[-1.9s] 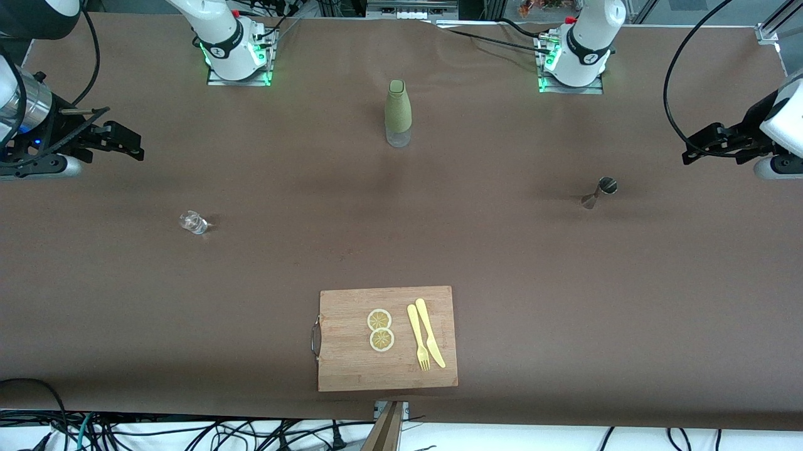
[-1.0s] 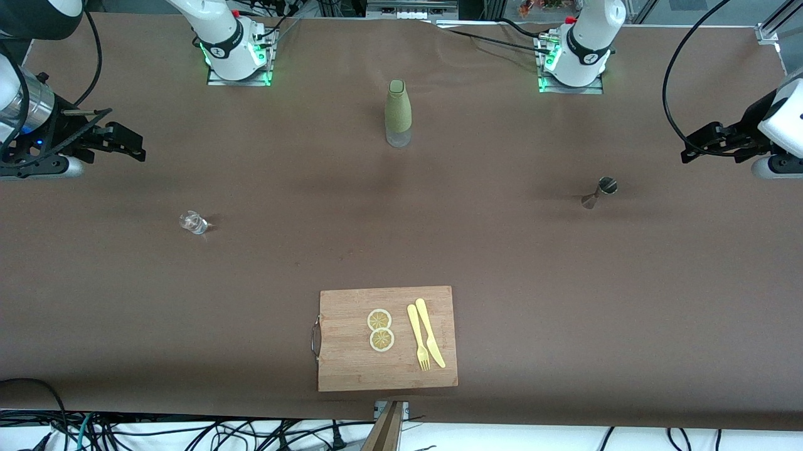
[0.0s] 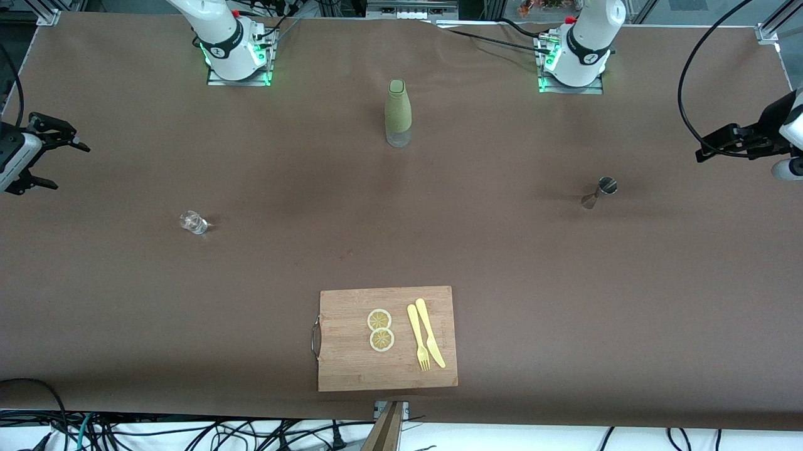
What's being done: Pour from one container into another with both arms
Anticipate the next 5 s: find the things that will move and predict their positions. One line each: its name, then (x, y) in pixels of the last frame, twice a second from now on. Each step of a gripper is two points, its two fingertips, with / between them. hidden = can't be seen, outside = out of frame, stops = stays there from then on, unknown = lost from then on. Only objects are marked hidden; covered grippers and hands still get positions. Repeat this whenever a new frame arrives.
robot's left gripper: (699, 157)/(746, 155) (717, 171)/(763, 175) (732, 167)/(770, 187) (716, 171)/(736, 202) (675, 174)/(686, 206) (646, 179)/(653, 209) (625, 175)/(630, 206) (613, 181)/(619, 211) (600, 184)/(605, 215) (593, 187)/(597, 216) (593, 187)/(597, 214)
robot's right gripper: (56, 185)/(86, 150) (82, 204)/(96, 167) (137, 224)/(140, 188) (169, 228)/(169, 195) (185, 237)/(186, 206) (198, 239)/(198, 208) (202, 238)/(202, 210) (205, 233)/(206, 217) (203, 236)/(203, 219) (211, 245)/(210, 226) (219, 250)/(218, 231)

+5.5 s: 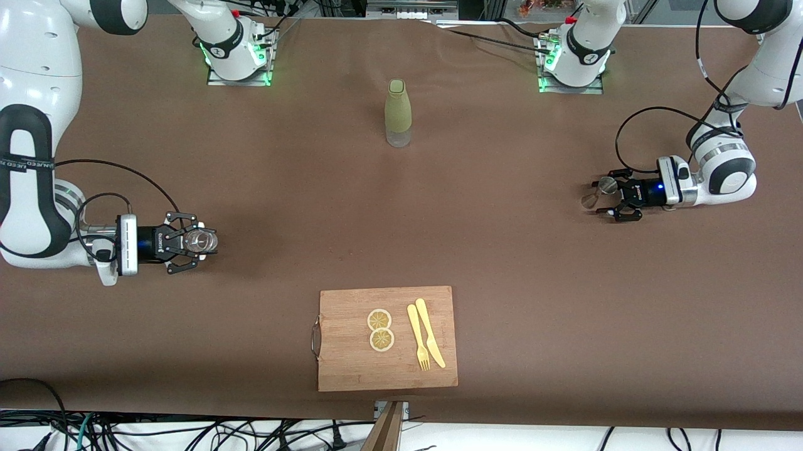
small clear glass cup: (202, 241) (202, 241) (201, 241) (201, 241) (200, 242) (199, 243) (210, 248) (246, 263) (272, 276) (301, 278) (340, 263)
metal jigger: (600, 192) (600, 192) (600, 192) (600, 192) (600, 192) (601, 192) (601, 192) (575, 207) (534, 224) (489, 234) (457, 236)
robot's left gripper: (592, 187)/(597, 211) (590, 192)/(593, 207) (593, 192)/(596, 206) (592, 192)/(595, 204) (593, 194)/(594, 201) (594, 194)/(595, 200) (594, 193)/(595, 200) (571, 208)/(572, 215) (531, 226)/(533, 234) (480, 235)/(482, 242) (447, 237)/(451, 244)
robot's right gripper: (218, 250)/(217, 232) (218, 250)/(217, 231) (217, 250)/(217, 231) (216, 250)/(216, 231) (216, 250)/(216, 231) (216, 250)/(215, 231) (226, 257)/(226, 237) (263, 274)/(264, 254) (290, 287)/(295, 268) (307, 297)/(315, 277) (344, 277)/(354, 259)

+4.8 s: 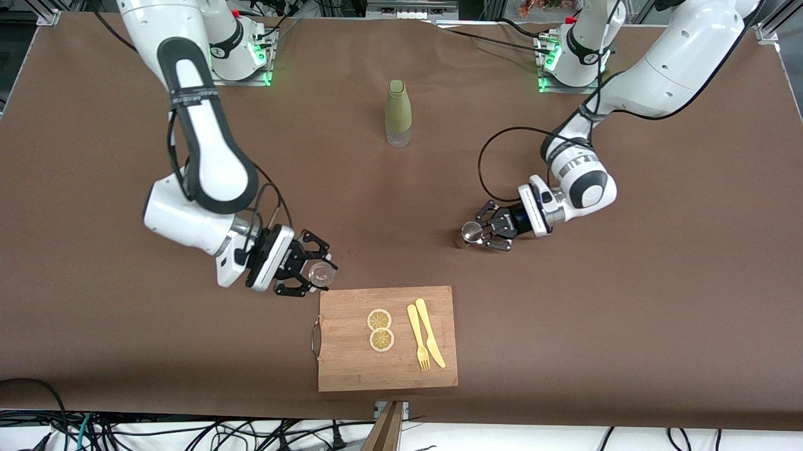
small clear glass cup: (322, 273) (361, 250) (387, 235) (394, 228) (401, 223) (396, 229) (395, 237) (397, 238) stops
metal jigger: (468, 236) (444, 236) (424, 233) (419, 239) stops
robot's left gripper: (462, 236)/(465, 244) (438, 238)/(442, 245) (415, 231)/(419, 238) (415, 242)/(420, 249) stops
robot's right gripper: (328, 288)/(337, 269) (369, 264)/(379, 246) (387, 253)/(397, 235) (391, 247)/(401, 230) (402, 239)/(413, 223) (391, 248)/(403, 233) (390, 255)/(402, 240) (393, 256)/(403, 242) (394, 257)/(403, 243) stops

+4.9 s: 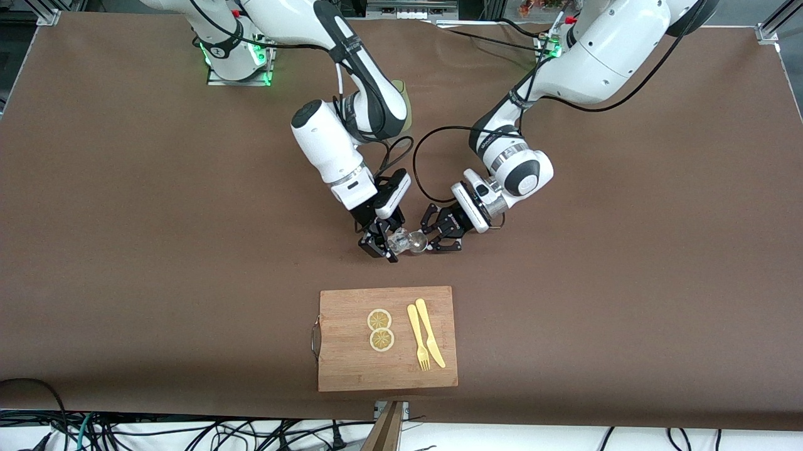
small clear glass cup: (400, 241) (404, 241) (405, 241) (403, 239) (400, 238) (380, 243) (339, 255) (299, 264) (270, 257) (240, 250) (234, 248)
metal jigger: (417, 242) (417, 242) (417, 242) (421, 245) (425, 249) (448, 244) (493, 228) (535, 214) (564, 206) (593, 197) (605, 197)
robot's left gripper: (412, 245)/(417, 252) (413, 245)/(417, 252) (413, 246)/(417, 252) (413, 246)/(417, 253) (414, 247)/(419, 254) (437, 257)/(442, 264) (473, 237)/(477, 245) (539, 210)/(541, 218) (585, 188)/(586, 195) (592, 188)/(593, 195) (604, 200)/(604, 207)
robot's right gripper: (394, 262)/(402, 248) (397, 264)/(403, 250) (399, 264)/(403, 251) (397, 265)/(403, 251) (394, 260)/(404, 247) (383, 255)/(398, 242) (348, 272)/(362, 257) (297, 283)/(307, 264) (260, 275)/(265, 256) (239, 260)/(242, 243) (249, 259)/(251, 243)

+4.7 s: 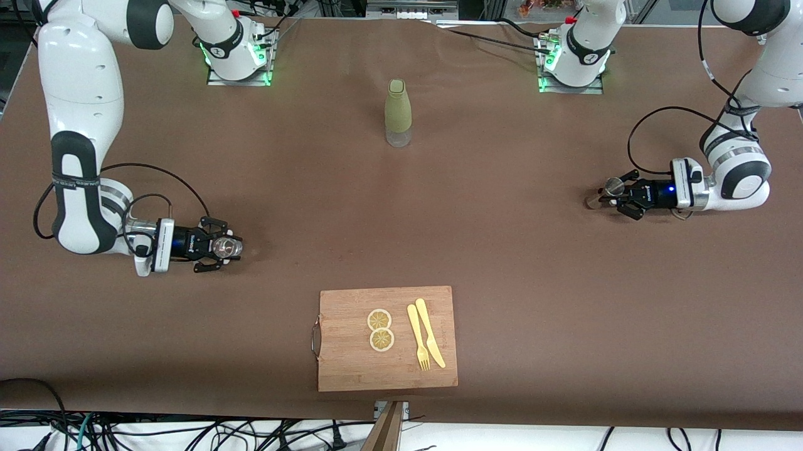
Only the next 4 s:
small clear glass cup: (228, 247) (237, 249) (245, 251) stops
robot's left gripper: (599, 193)/(599, 200) (602, 202)/(603, 208) (599, 203)/(600, 210) (604, 199)/(606, 218) (631, 187)/(634, 218) (693, 170)/(696, 206) (722, 151)/(739, 189) (711, 134)/(755, 157) (684, 138)/(733, 143)
robot's right gripper: (240, 257)/(243, 240) (254, 262)/(256, 246) (249, 270)/(252, 238) (232, 267)/(235, 234) (193, 252)/(191, 217) (159, 237)/(168, 202) (128, 201)/(156, 175) (78, 150)/(122, 138) (74, 149)/(119, 137)

